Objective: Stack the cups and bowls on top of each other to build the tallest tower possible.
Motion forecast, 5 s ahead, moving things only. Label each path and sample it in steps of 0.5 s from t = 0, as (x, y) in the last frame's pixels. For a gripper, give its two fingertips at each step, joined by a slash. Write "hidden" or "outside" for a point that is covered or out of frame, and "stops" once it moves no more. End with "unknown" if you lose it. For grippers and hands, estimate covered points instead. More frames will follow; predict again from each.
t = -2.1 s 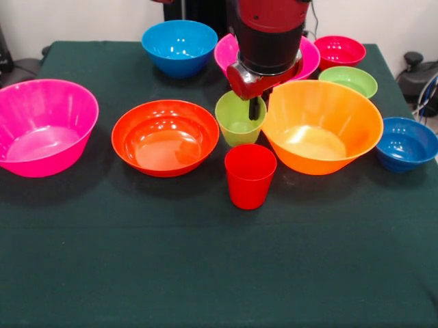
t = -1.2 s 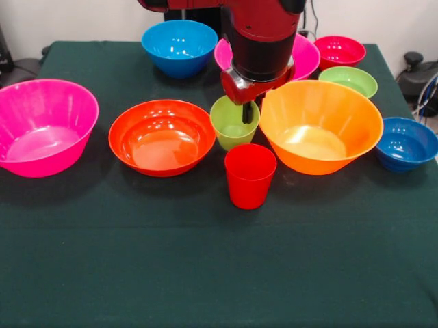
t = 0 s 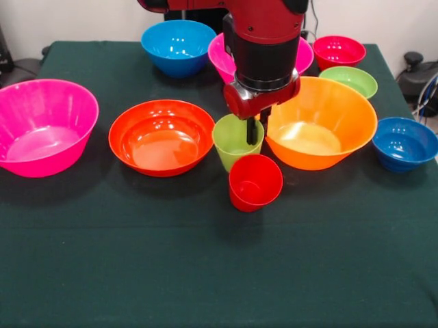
red cup: (255, 183) (248, 180) (245, 178) stops
gripper: (261, 139)/(260, 140) (267, 120)/(246, 130) (267, 103)/(248, 113) (271, 108)/(251, 118) (276, 116)/(255, 126) (282, 119)/(260, 129) (313, 122)/(291, 133) (354, 129)/(331, 141) (355, 150)/(332, 163) (333, 144)/(309, 157) (326, 152)/(301, 164)

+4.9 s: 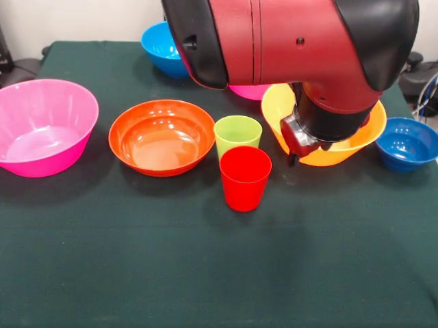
gripper: (326, 149)/(301, 161) (324, 156)/(299, 168) (334, 133)/(309, 145) (354, 125)/(331, 137) (347, 120)/(327, 130) (351, 101)/(330, 109) (340, 93)/(340, 93) (336, 90)/(336, 90) (334, 102)/(334, 102) (327, 112)/(327, 112) (317, 117)/(317, 117)

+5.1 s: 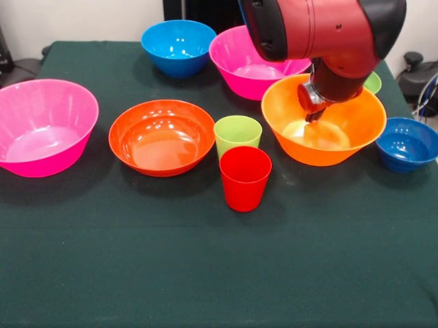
large yellow-orange bowl: (324, 120) (325, 124) (327, 129) (330, 139) (334, 148) stops
gripper: (316, 119)/(316, 119) (318, 125)/(318, 125) (320, 131)/(320, 131) (322, 140)/(322, 140) (324, 149)/(324, 149) (324, 149)/(324, 149) (326, 148)/(326, 148) (341, 137)/(341, 137) (349, 117)/(349, 117) (295, 99)/(295, 99) (209, 98)/(209, 98)

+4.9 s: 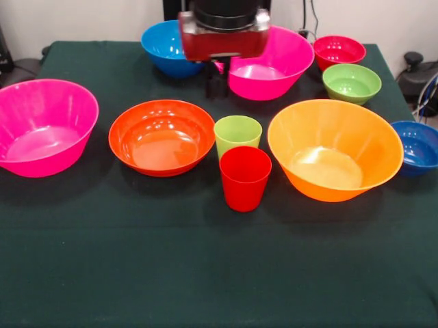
gripper: (225, 98)/(225, 98) (158, 94)/(158, 94) (131, 89)/(131, 89) (120, 103)/(120, 103) (112, 121)/(112, 121) (143, 125)/(118, 138) (157, 134)/(133, 147) (151, 138)/(128, 151) (133, 138)/(109, 150) (134, 142)/(111, 155) (138, 145)/(116, 158)

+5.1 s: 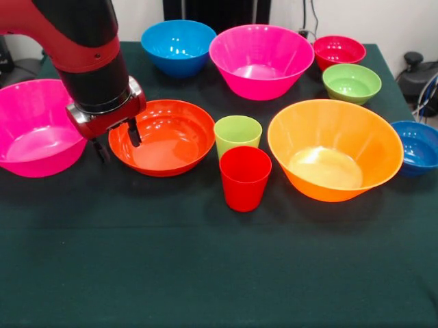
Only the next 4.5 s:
shallow red-orange bowl: (162, 138) (162, 138) (162, 138) (164, 137) (166, 137) (165, 137) (155, 138) (143, 125) (139, 88) (145, 62)
gripper: (136, 145)/(114, 158) (132, 149)/(110, 162) (145, 155)/(124, 168) (141, 160)/(133, 165) (140, 162)/(136, 164) (138, 161)/(134, 164) (119, 155)/(117, 156) (104, 133)/(104, 133) (95, 90)/(95, 90) (104, 66)/(104, 66)

